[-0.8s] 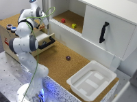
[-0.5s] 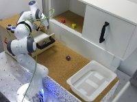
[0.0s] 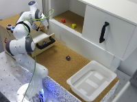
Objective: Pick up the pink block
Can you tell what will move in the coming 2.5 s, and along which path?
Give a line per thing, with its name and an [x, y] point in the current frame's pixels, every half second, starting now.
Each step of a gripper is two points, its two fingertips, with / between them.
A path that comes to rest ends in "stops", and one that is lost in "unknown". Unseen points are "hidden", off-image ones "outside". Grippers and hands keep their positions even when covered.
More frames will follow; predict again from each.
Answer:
gripper: [46, 26]/[41, 23] [50, 23]/[45, 19] [58, 22]/[52, 19] [62, 21]/[57, 18] [66, 20]/[60, 17] [65, 20]/[61, 18]

